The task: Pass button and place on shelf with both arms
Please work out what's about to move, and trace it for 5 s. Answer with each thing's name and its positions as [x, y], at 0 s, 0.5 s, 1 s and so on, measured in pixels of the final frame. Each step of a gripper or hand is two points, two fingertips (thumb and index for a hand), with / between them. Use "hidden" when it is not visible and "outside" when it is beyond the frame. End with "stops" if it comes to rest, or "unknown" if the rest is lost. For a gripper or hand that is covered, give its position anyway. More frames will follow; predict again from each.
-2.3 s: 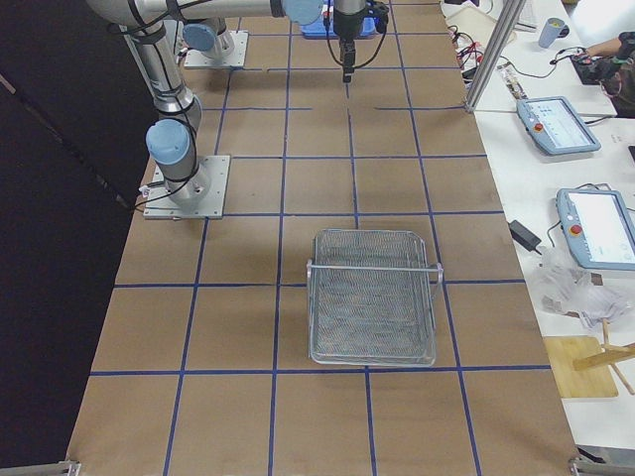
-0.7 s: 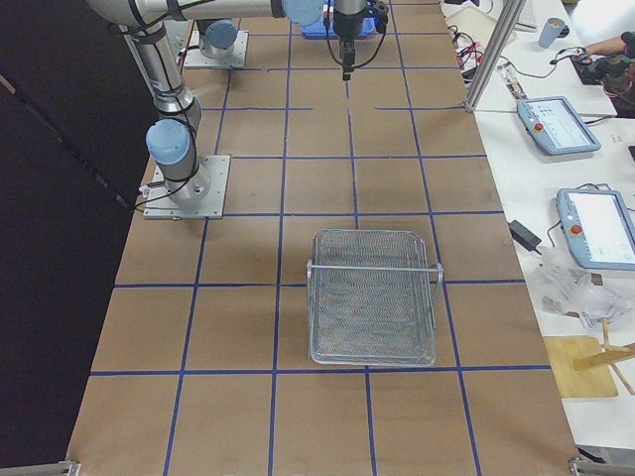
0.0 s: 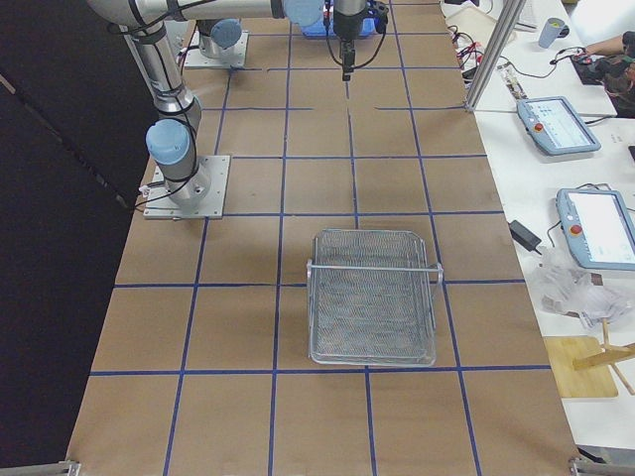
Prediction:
robot's left gripper: outside/[329, 9] [330, 8]/[329, 19] [328, 10]/[327, 20] [329, 11]/[328, 20] [330, 12]/[329, 17] outside/[336, 3] outside outside [356, 9]/[354, 2] [353, 17]/[351, 9] [351, 22]/[348, 14]
robot's right gripper: [344, 60]/[346, 81] [344, 60]/[346, 81] [344, 60]/[346, 81] [344, 60]/[346, 81] [344, 61]/[346, 81] [344, 61]/[346, 81] [345, 62]/[348, 82] [354, 58]/[361, 82] [359, 36]/[373, 61] [348, 34]/[368, 54] [347, 25]/[367, 46]

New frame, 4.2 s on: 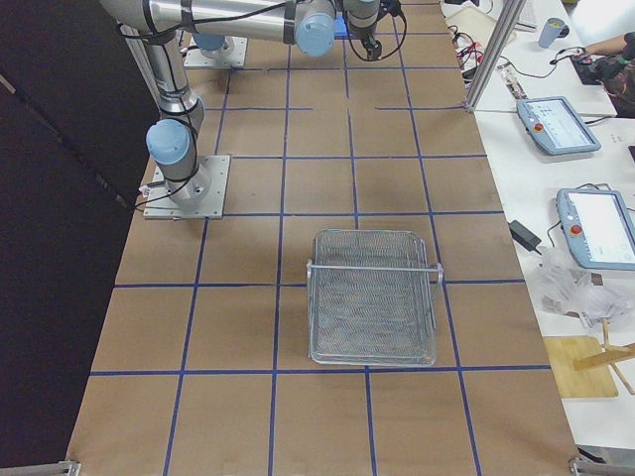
robot's right gripper: [353, 34]/[370, 57] [347, 33]/[367, 53] [343, 20]/[366, 37] [327, 21]/[354, 30] [322, 13]/[350, 18] [324, 15]/[352, 19] [329, 17]/[357, 22] [335, 21]/[353, 25] [341, 22]/[350, 24] [343, 26]/[353, 28] [365, 75]/[375, 77]

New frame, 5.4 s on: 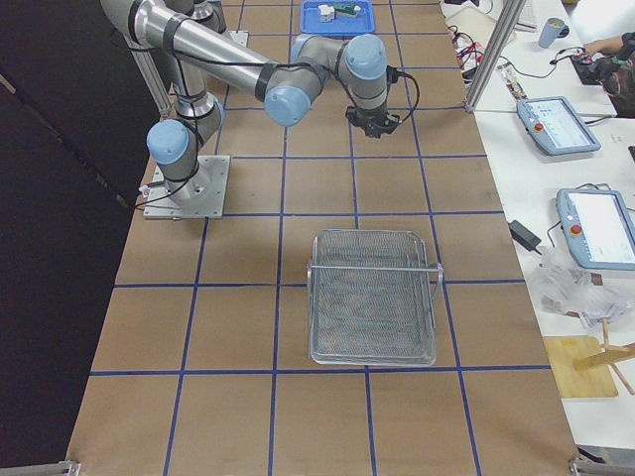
person's hand: [589, 55]/[581, 52] [544, 51]/[536, 48] [509, 50]/[500, 47] [502, 54]/[493, 52] [521, 57]/[512, 55] [565, 57]/[556, 56] [601, 57]/[592, 58] stops
robot's left gripper: [341, 0]/outside outside outside outside outside outside outside outside outside stops
robot's right gripper: [369, 136]/[380, 138] [369, 203]/[381, 206] [366, 242]/[379, 247] [357, 229]/[384, 240] [349, 143]/[375, 157] [338, 69]/[356, 86] [345, 67]/[355, 86] [346, 65]/[350, 86] stops

